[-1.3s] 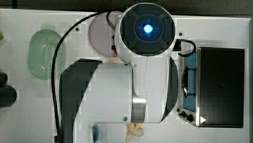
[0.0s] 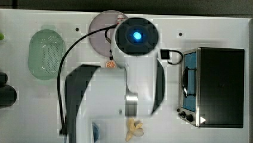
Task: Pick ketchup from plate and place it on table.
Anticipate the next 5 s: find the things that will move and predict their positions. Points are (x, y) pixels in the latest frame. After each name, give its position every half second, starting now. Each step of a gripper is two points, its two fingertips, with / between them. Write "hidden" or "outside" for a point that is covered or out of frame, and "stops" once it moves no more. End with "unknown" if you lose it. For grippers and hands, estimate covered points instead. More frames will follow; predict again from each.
red ketchup bottle: (119, 31) hidden (119, 31) hidden hidden hidden hidden hidden hidden (144, 51) hidden
gripper: (139, 75)/(121, 59) (135, 65)/(117, 54) (136, 53)/(118, 47) (134, 49)/(117, 45) (131, 43)/(114, 40) (130, 40)/(114, 38) (127, 39)/(116, 37) (128, 40)/(116, 39) (135, 40)/(120, 38) (149, 58)/(134, 53) (141, 87)/(130, 84)

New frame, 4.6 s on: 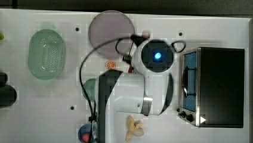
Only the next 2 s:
gripper: (147, 67)/(133, 62) (139, 94)/(128, 90) (141, 86)/(128, 81) (144, 74)/(128, 68) (141, 62)/(120, 50)

